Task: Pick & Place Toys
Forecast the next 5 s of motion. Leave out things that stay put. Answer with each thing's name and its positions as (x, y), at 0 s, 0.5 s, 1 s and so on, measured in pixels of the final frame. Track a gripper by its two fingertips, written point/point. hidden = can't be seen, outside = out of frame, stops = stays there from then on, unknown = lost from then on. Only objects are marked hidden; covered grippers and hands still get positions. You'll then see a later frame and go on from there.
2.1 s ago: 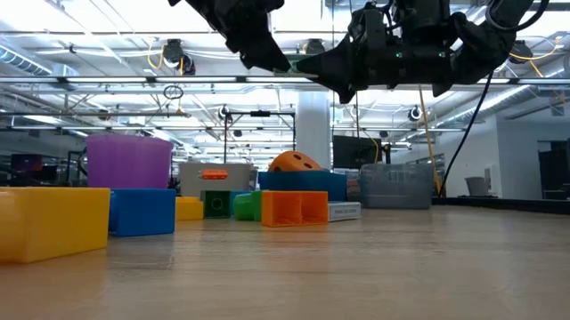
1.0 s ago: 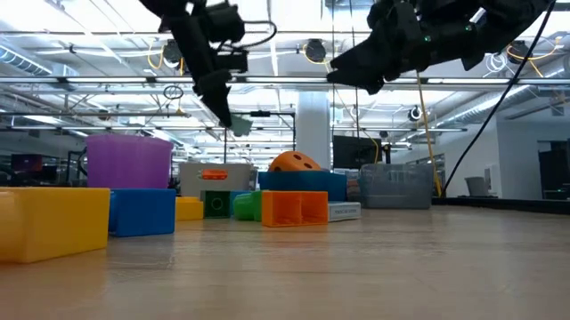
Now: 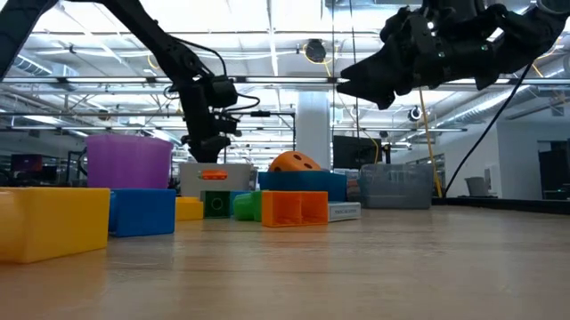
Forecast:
light blue toy block: (247, 204) (247, 204) (247, 204) (247, 204) (247, 204) (247, 204) (247, 204) (247, 204) (248, 204) (256, 204) (263, 204)
robot's left gripper: (212, 174)/(215, 175) (210, 132)/(214, 133) (194, 74)/(196, 66) (219, 59)/(214, 45) (232, 71)/(227, 61) (231, 78)/(228, 68) (218, 72)/(214, 62) stops
robot's right gripper: (340, 75)/(337, 88) (340, 79)/(338, 91) (340, 79)/(338, 91) (339, 75)/(337, 87) (322, 80)/(320, 97) (265, 140)/(264, 154) (254, 177)/(254, 182) (257, 192)/(258, 190) (259, 191)/(261, 188) (276, 176)/(276, 176) (260, 152)/(265, 150)

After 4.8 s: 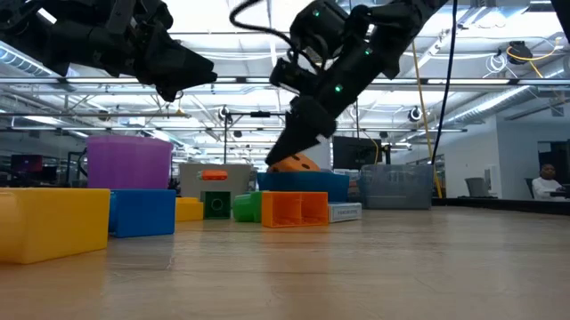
light blue toy block: (263, 204) (263, 204) (263, 204) (263, 204) (259, 200) (255, 197) (253, 194) (260, 190) (263, 172) (255, 108) (253, 93)
robot's left gripper: (218, 75)/(214, 65) (218, 74)/(214, 64) (218, 74)/(214, 64) (218, 75)/(215, 65) (218, 75)/(215, 65) (218, 75)/(214, 65) (218, 76)/(215, 65) (221, 74)/(219, 64) (221, 72)/(220, 62) (224, 54)/(224, 40) (244, 58)/(243, 42)
robot's right gripper: (268, 160)/(270, 157) (263, 157)/(270, 156) (267, 175)/(274, 173) (268, 193)/(274, 190) (270, 195)/(275, 193) (274, 198)/(278, 197) (266, 187)/(270, 186) (266, 178)/(267, 178) (267, 173)/(267, 173) (265, 92)/(265, 92) (265, 78)/(265, 78)

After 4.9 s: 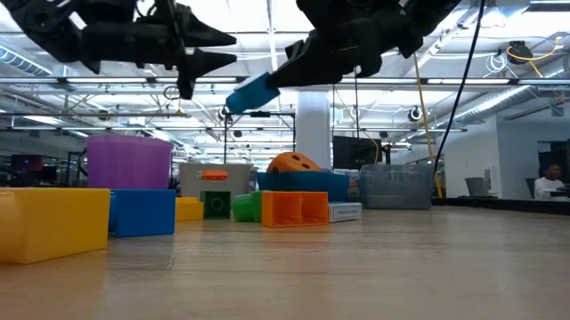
light blue toy block: (252, 93) (257, 90) (263, 85) (266, 79) (260, 68) (254, 53) (251, 39) (249, 35) (249, 38) (231, 116) (223, 141)
robot's left gripper: (237, 55)/(236, 39) (275, 53)/(273, 37) (274, 65)/(273, 52) (273, 56)/(273, 49) (273, 66)/(269, 32) (274, 54)/(264, 13) (275, 33)/outside (273, 25)/(265, 4) (270, 31)/(265, 15) (247, 111)/(252, 106) (221, 135)/(228, 134)
robot's right gripper: (267, 81)/(267, 81) (264, 76)/(264, 76) (275, 68)/(275, 68) (279, 71)/(279, 71) (273, 59)/(273, 59) (264, 41)/(264, 41) (264, 42)/(264, 42) (266, 40)/(266, 39) (288, 36)/(286, 32) (317, 77)/(314, 75) (325, 88)/(322, 88)

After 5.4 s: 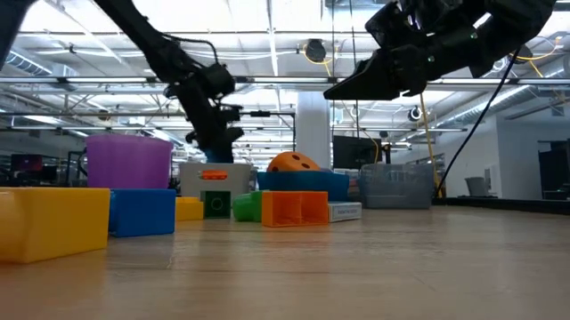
robot's left gripper: (228, 163)/(234, 164) (235, 157)/(241, 158) (232, 137)/(243, 139) (248, 49)/(254, 36) (284, 46)/(294, 33) (285, 28)/(296, 12) (287, 27)/(297, 3) (298, 30)/(306, 3) (318, 36)/(327, 5) (322, 42)/(332, 14) (324, 34)/outside
robot's right gripper: (328, 96)/(325, 96) (329, 98)/(326, 98) (333, 116)/(331, 115) (318, 73)/(319, 75) (316, 61)/(318, 61) (320, 85)/(321, 85) (338, 127)/(339, 132) (375, 123)/(370, 135) (397, 106)/(384, 121) (485, 123)/(453, 137) outside

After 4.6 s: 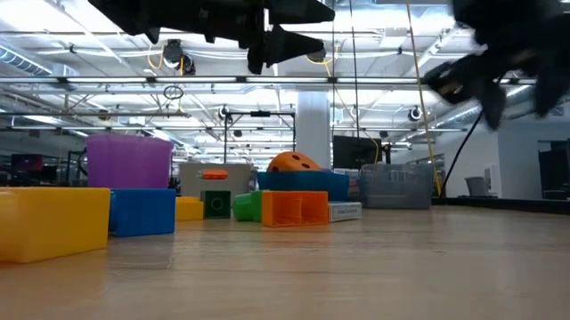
robot's left gripper: (323, 42)/(332, 14) (325, 29)/outside (320, 19)/outside (319, 31)/outside (322, 49)/(337, 6) (322, 48)/(336, 5) (322, 47)/(336, 7) (321, 56)/(337, 21) (321, 62)/(337, 29) (321, 63)/(337, 28) (321, 59)/(337, 18)
robot's right gripper: (529, 116)/(490, 128) outside outside outside outside outside/(526, 181) (502, 134)/(463, 119) outside outside outside outside

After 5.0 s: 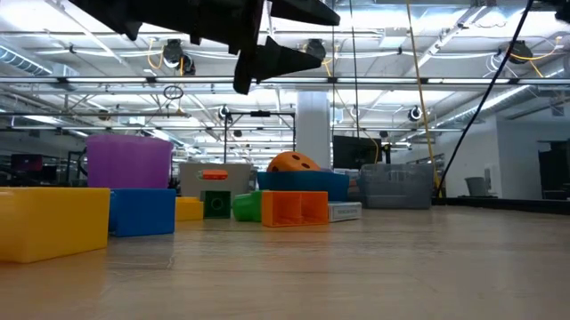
flat white cardboard box: hidden hidden (568, 226) (568, 226) (568, 226) (568, 226) (568, 226) (568, 226) (568, 226) (565, 196) (487, 118)
robot's left gripper: (321, 59)/(337, 18) (322, 52)/(337, 7) (322, 52)/(337, 8) (321, 54)/(337, 11) (321, 54)/(337, 10) (321, 54)/(337, 9) (321, 56)/(336, 12) (320, 57)/(336, 12) (320, 53)/(335, 5) (320, 53)/(335, 4) (325, 30)/outside
robot's right gripper: outside outside outside outside outside outside outside outside outside outside (568, 129)/(476, 105)

